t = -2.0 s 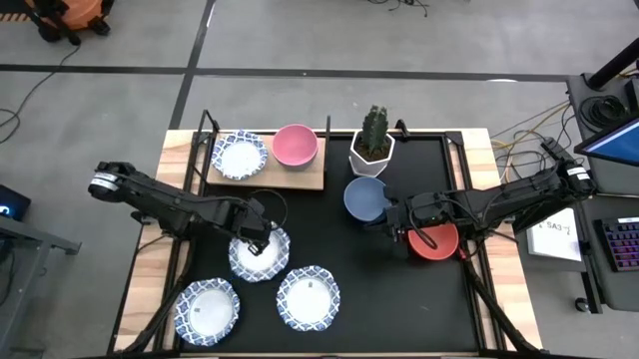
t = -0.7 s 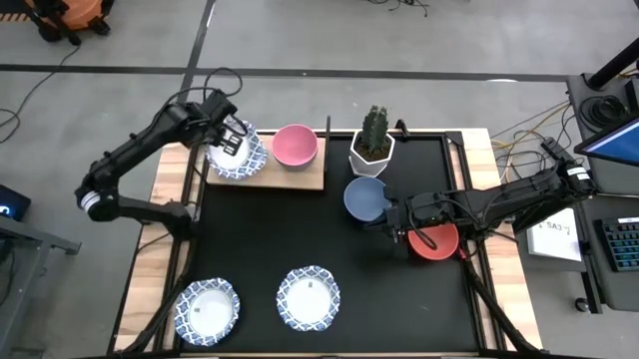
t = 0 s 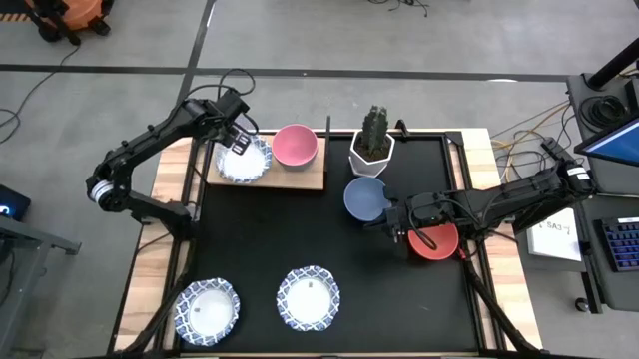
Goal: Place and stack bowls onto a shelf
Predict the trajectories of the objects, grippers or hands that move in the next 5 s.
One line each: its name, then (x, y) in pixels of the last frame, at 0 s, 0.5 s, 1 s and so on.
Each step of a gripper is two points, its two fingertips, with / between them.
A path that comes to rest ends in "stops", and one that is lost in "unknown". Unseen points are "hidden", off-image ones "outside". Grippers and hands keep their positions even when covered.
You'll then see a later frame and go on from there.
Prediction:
blue patterned paper plate: (308, 298) (308, 298) (308, 298) (308, 298) (308, 298) (308, 298) (305, 293) (284, 236) (260, 184) (241, 159) (237, 158)
left gripper: (242, 154)/(232, 146) (245, 172)/(231, 163) (258, 242)/(245, 239) (279, 269)/(266, 269) (294, 288)/(279, 290) (294, 294)/(284, 295) (287, 290)/(281, 292) (262, 237)/(257, 240) (243, 189)/(238, 191) (235, 166)/(230, 165) (236, 158)/(221, 155)

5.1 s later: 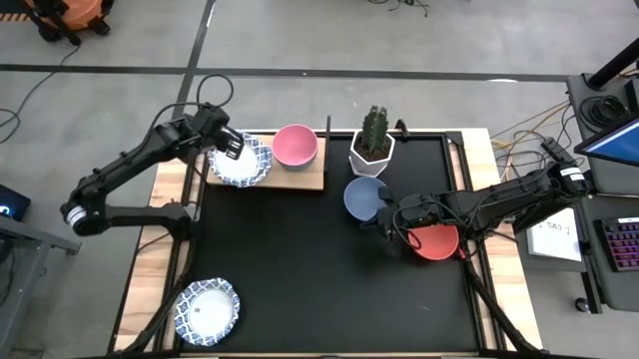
left gripper: (237, 158)/(220, 154) (233, 185)/(220, 182) (242, 185)/(229, 182) (251, 185)/(238, 182) (245, 184)/(233, 180) (242, 184)/(231, 179) (249, 195)/(241, 192) (257, 215)/(249, 217) (257, 210)/(249, 212) (279, 212)/(274, 215) (285, 215)/(280, 218)
right gripper: (359, 225)/(361, 228) (359, 225)/(361, 228) (359, 225)/(361, 228) (359, 224)/(361, 227) (359, 224)/(361, 227) (359, 224)/(361, 227) (359, 224)/(361, 227) (359, 224)/(361, 227) (359, 224)/(361, 227) (357, 218)/(360, 222) (356, 212)/(358, 220)

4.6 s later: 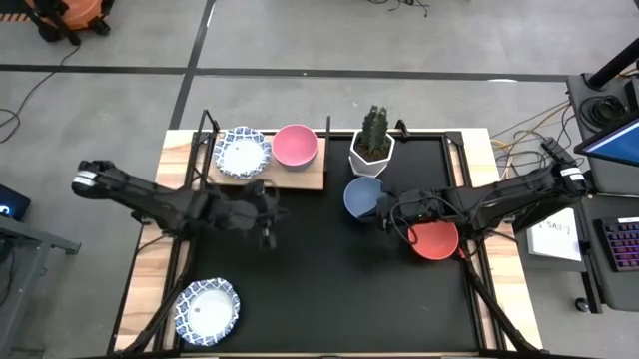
blue bowl: (366, 199) (366, 199) (366, 199) (366, 199) (366, 199) (360, 203) (337, 187) (302, 149) (298, 133) (300, 140) (293, 145)
left gripper: (285, 212)/(280, 216) (285, 215)/(280, 218) (285, 218)/(280, 220) (286, 219)/(281, 222) (286, 219)/(281, 222) (281, 219)/(276, 222) (271, 207)/(267, 210) (265, 198)/(262, 200) stops
right gripper: (356, 216)/(359, 220) (356, 211)/(357, 220) (356, 206)/(355, 219) (358, 204)/(356, 218) (363, 209)/(361, 217) (360, 213)/(358, 219) (340, 200)/(339, 206) (303, 171)/(301, 176) (291, 154)/(290, 159) (296, 153)/(294, 160) (290, 154)/(289, 164)

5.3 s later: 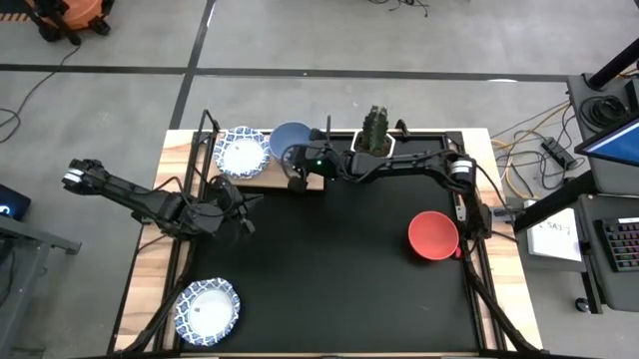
left gripper: (264, 196)/(261, 199) (272, 179)/(268, 183) (280, 163)/(275, 167) (288, 146)/(283, 151) (292, 142)/(287, 147) (296, 138)/(291, 143) (300, 134)/(296, 139) (295, 211)/(291, 217) (265, 274)/(257, 279) (228, 300)/(214, 304) (217, 303)/(207, 308)
right gripper: (286, 155)/(286, 166) (305, 166)/(306, 176) (324, 177)/(326, 186) (343, 188)/(346, 196) (345, 191)/(348, 199) (347, 194)/(350, 201) (349, 197)/(352, 203) stops

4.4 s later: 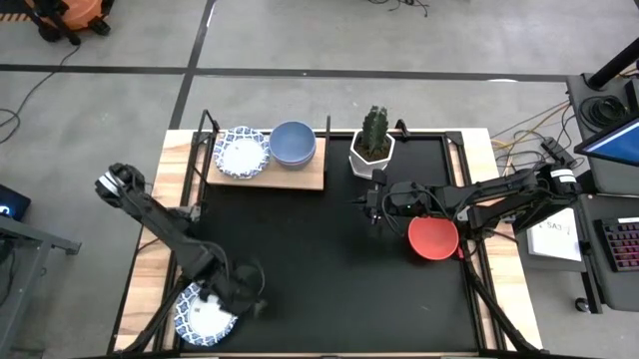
blue patterned paper plate: (207, 312) (207, 312) (207, 312) (216, 314) (251, 294) (286, 252) (281, 205) (255, 160) (244, 149) stops
left gripper: (230, 299)/(216, 303) (219, 302)/(208, 307) (209, 306)/(201, 311) (217, 301)/(211, 305) (244, 281)/(244, 287) (270, 252)/(273, 259) (268, 213)/(271, 218) (249, 167)/(253, 171) (242, 159)/(246, 163) (243, 160)/(247, 166) (248, 160)/(253, 169)
right gripper: (350, 200)/(353, 205) (350, 200)/(353, 205) (350, 200)/(353, 205) (353, 210)/(356, 214) (357, 227)/(360, 231) (362, 234)/(366, 237) (367, 234)/(370, 237) (369, 233)/(372, 236) (369, 233)/(372, 236) (369, 231)/(373, 234) (369, 228)/(373, 231)

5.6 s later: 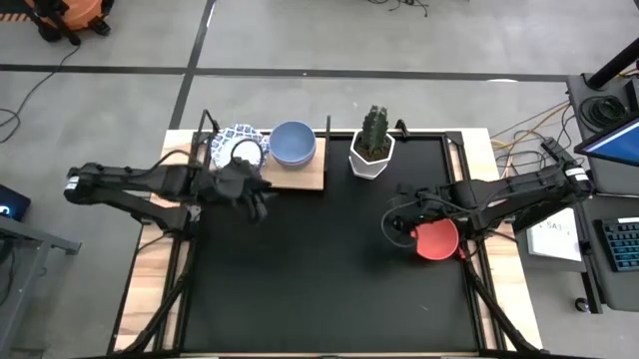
red bowl: (433, 235) (433, 235) (433, 235) (433, 235) (433, 235) (428, 228) (361, 197) (316, 173) (305, 158) (295, 143) (292, 140)
left gripper: (266, 182)/(272, 194) (286, 212)/(287, 226) (285, 211)/(292, 223) (283, 217)/(288, 230) (282, 221)/(287, 234) (282, 221)/(287, 234) (280, 223)/(284, 236) stops
right gripper: (401, 225)/(410, 234) (414, 242)/(427, 248) (413, 243)/(428, 251) (407, 245)/(421, 249) (410, 247)/(416, 245) (411, 240)/(416, 239) (363, 216)/(368, 215) (329, 194)/(333, 194) (316, 175)/(318, 177) (302, 155)/(303, 160) (292, 151)/(294, 160)

